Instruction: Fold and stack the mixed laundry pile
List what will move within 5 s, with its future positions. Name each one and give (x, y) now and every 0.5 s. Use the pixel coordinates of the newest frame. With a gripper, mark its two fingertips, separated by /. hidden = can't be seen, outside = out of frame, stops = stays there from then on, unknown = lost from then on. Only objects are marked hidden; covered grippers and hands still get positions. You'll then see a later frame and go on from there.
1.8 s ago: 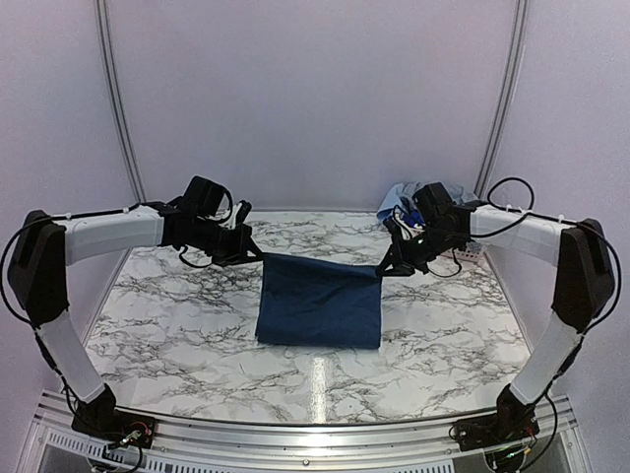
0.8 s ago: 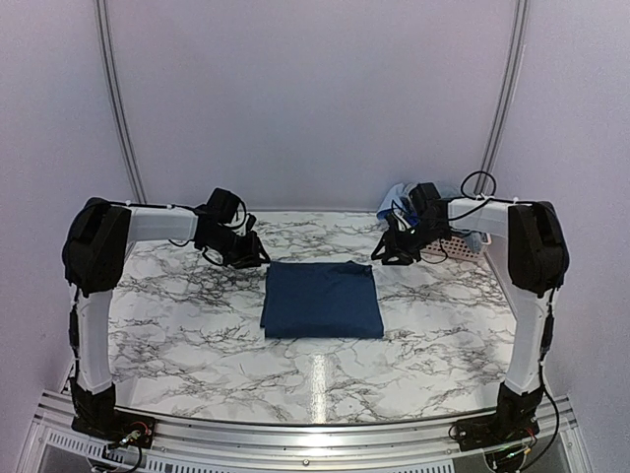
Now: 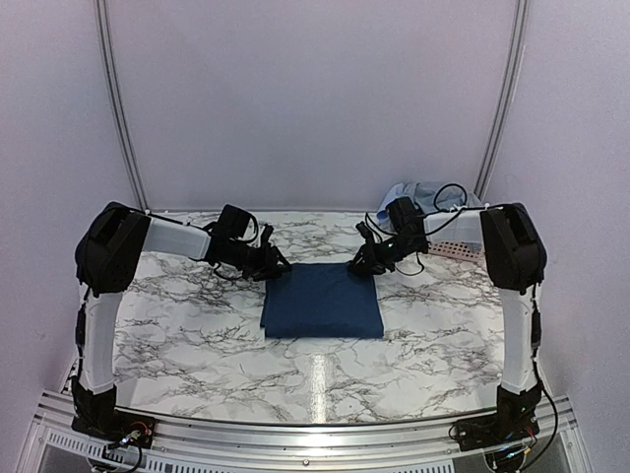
navy blue T-shirt: (321, 301) (314, 296) (314, 296) (314, 295) (315, 294) (316, 293) (318, 295) (323, 303) (326, 307) (337, 310) (396, 305)
robot's left gripper: (280, 273)/(290, 268) (273, 264)/(285, 255) (268, 271)/(289, 262) (267, 311)/(287, 299) (299, 267)/(324, 283) (360, 317)/(369, 334) (369, 328)/(369, 328) (374, 324)/(374, 324) (372, 329)/(372, 329) (342, 287)/(365, 316) (288, 265)/(319, 285)
robot's right gripper: (350, 269)/(354, 271) (357, 262)/(362, 265) (332, 252)/(341, 258) (333, 314)/(341, 322) (376, 283)/(384, 292) (391, 296)/(400, 308) (386, 310)/(401, 330) (366, 293)/(375, 312) (359, 293)/(362, 300) (370, 297)/(370, 297) (419, 277)/(420, 277)

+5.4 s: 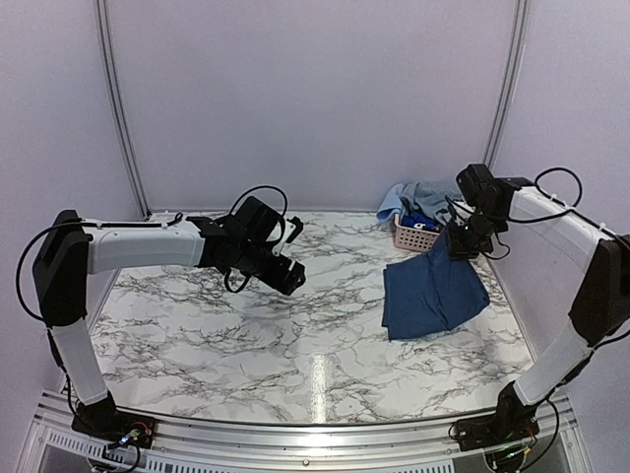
navy blue T-shirt: (433, 291) (451, 254) (398, 277) (354, 302) (369, 307) (393, 317) (377, 303) (333, 263) (349, 256) (349, 249) (349, 242)
robot's left gripper: (272, 263)/(303, 281) (253, 255)/(285, 270) (219, 254)/(252, 258) (258, 264)/(287, 265) (274, 278)/(304, 280) (251, 268)/(281, 268) (248, 268)/(279, 268) (235, 262)/(266, 262) (233, 263)/(265, 262) stops
robot's right gripper: (453, 256)/(454, 256) (455, 213)/(455, 213) (299, 294)/(318, 290) (360, 241)/(375, 246) (378, 302)/(395, 303) (407, 283)/(431, 285) (373, 326)/(399, 322) (323, 266)/(344, 262) (336, 257)/(359, 253) (329, 298)/(348, 292) (310, 270)/(328, 267)

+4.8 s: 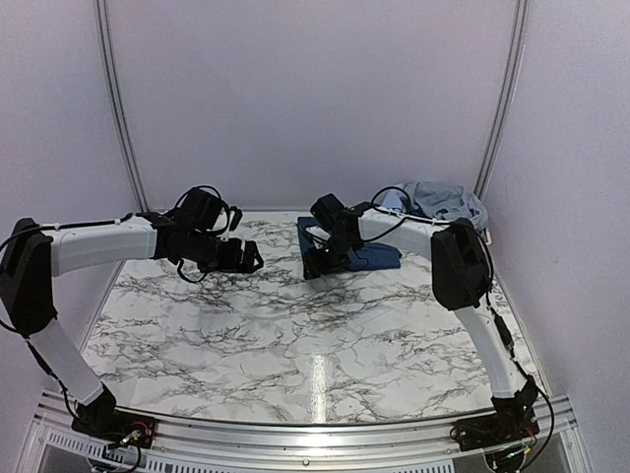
light blue denim skirt: (447, 206) (447, 206) (447, 206) (447, 206) (449, 205) (451, 173) (349, 171) (313, 276) (323, 309) (323, 310) (327, 322)
robot's left gripper: (229, 264)/(262, 264) (229, 264)/(261, 263) (229, 264)/(261, 263) (228, 263)/(260, 263) (224, 262)/(257, 261) (223, 252)/(257, 250) (218, 247)/(251, 242) (199, 260)/(232, 255) (236, 288)/(266, 294) (251, 312)/(275, 317) (248, 277)/(258, 276)
robot's right gripper: (308, 277)/(326, 273) (317, 266)/(337, 263) (424, 180)/(453, 185) (465, 220)/(496, 225) (476, 221)/(477, 221) (462, 115)/(463, 116) (371, 54)/(371, 54) (417, 243)/(438, 250) (386, 287)/(406, 286) (397, 337)/(402, 336) (375, 377)/(375, 376)

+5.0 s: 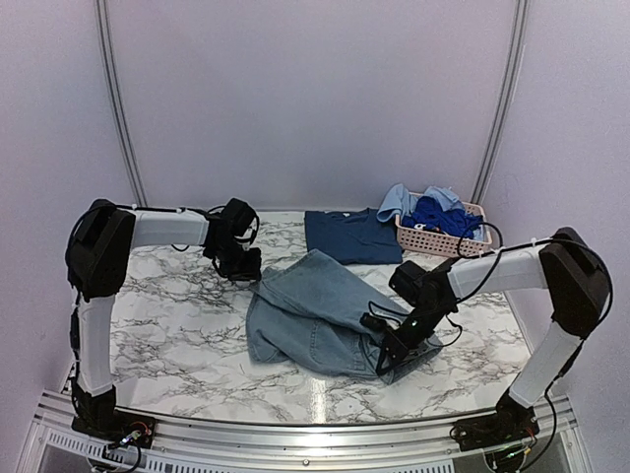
light blue denim skirt: (328, 321) (319, 337) (323, 340) (319, 338) (324, 334) (311, 300) (314, 270) (302, 210) (285, 188) (293, 329) (292, 331)
robot's left gripper: (249, 279)/(259, 278) (203, 292)/(229, 287) (210, 361)/(239, 352) (240, 369)/(253, 364) (242, 338)/(242, 338) (225, 220)/(225, 220) (209, 217)/(209, 217) (197, 123)/(197, 123) (185, 119)/(185, 119) (158, 257)/(178, 240) (187, 315)/(219, 305)
robot's right gripper: (379, 373)/(379, 373) (363, 382)/(367, 380) (370, 388)/(379, 386) (376, 389)/(384, 390) (380, 351)/(381, 351) (385, 263)/(386, 263) (394, 222)/(395, 222) (401, 119)/(402, 120) (381, 133)/(381, 133) (403, 267)/(427, 275) (368, 330)/(385, 331)

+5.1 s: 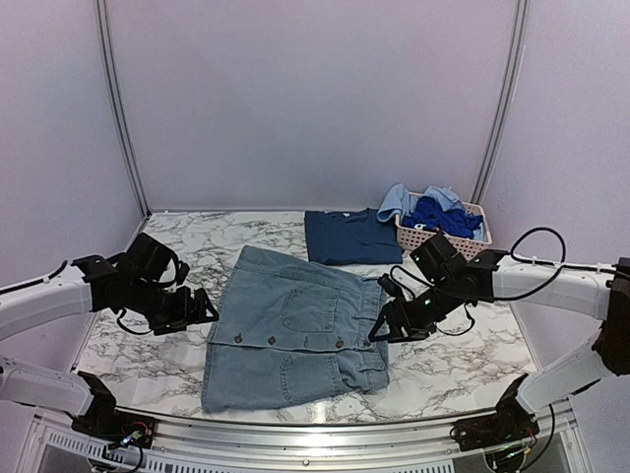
light blue denim skirt: (291, 331) (291, 331) (291, 331) (291, 331) (291, 331) (300, 303) (310, 271) (302, 248) (280, 269) (279, 317) (279, 345)
robot's left gripper: (187, 326)/(218, 317) (196, 311)/(222, 300) (223, 261)/(242, 253) (229, 266)/(245, 260) (229, 269)/(245, 262) (241, 265)/(241, 265) (226, 194)/(226, 194) (178, 119)/(178, 119) (145, 113)/(145, 113) (199, 242)/(228, 230) (200, 276)/(231, 268)
robot's right gripper: (370, 338)/(387, 339) (373, 288)/(387, 292) (372, 277)/(386, 280) (371, 286)/(385, 290) (366, 289)/(377, 293) (370, 292)/(370, 292) (380, 226)/(380, 226) (415, 145)/(415, 145) (408, 159)/(408, 159) (391, 260)/(408, 267) (335, 287)/(346, 288)

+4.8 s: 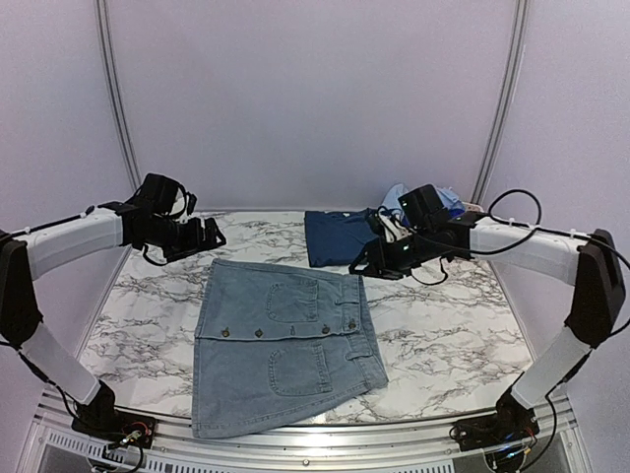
light blue denim skirt: (279, 345) (279, 345) (288, 325) (288, 324) (288, 324) (288, 324) (291, 320) (292, 307) (295, 295) (296, 292) (293, 305)
robot's left gripper: (195, 252)/(225, 242) (211, 297)/(242, 292) (228, 267)/(258, 264) (188, 279)/(216, 263) (183, 390)/(209, 375) (190, 405)/(209, 395) (204, 390)/(204, 390) (199, 308)/(199, 308) (222, 248)/(222, 247) (210, 258)/(237, 247) (223, 315)/(239, 310)
robot's right gripper: (351, 270)/(364, 273) (336, 300)/(346, 301) (349, 280)/(362, 283) (373, 318)/(387, 320) (385, 375)/(404, 380) (372, 369)/(388, 376) (378, 367)/(378, 367) (386, 323)/(386, 323) (374, 276)/(374, 276) (373, 253)/(384, 259) (347, 306)/(354, 308)

